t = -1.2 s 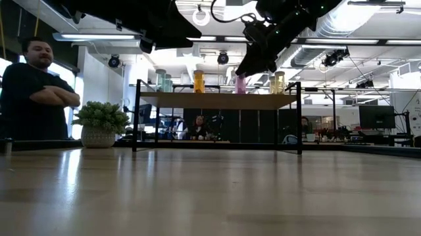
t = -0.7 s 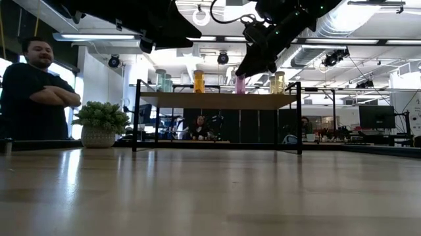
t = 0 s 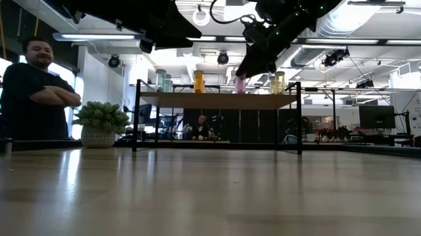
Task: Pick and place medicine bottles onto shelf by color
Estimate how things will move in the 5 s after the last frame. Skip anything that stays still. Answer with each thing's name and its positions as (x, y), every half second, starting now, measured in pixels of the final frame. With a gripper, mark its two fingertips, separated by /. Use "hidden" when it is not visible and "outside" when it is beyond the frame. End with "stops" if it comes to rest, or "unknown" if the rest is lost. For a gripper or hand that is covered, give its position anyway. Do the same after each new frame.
robot's left gripper: (193, 43)/(201, 36) (184, 30)/(190, 20) (152, 6)/outside (138, 35)/(134, 21) (128, 70)/(123, 58) (121, 52)/(113, 39) (110, 41)/(101, 28) (107, 59)/(98, 47) stops
robot's right gripper: (236, 75)/(240, 79) (241, 55)/(244, 59) (264, 41)/(265, 46) (287, 54)/(285, 61) (302, 50)/(297, 59) (310, 62)/(304, 71) (322, 75)/(315, 83) (332, 84)/(324, 92) (334, 95)/(327, 102) (333, 94)/(327, 104) (332, 92)/(329, 106)

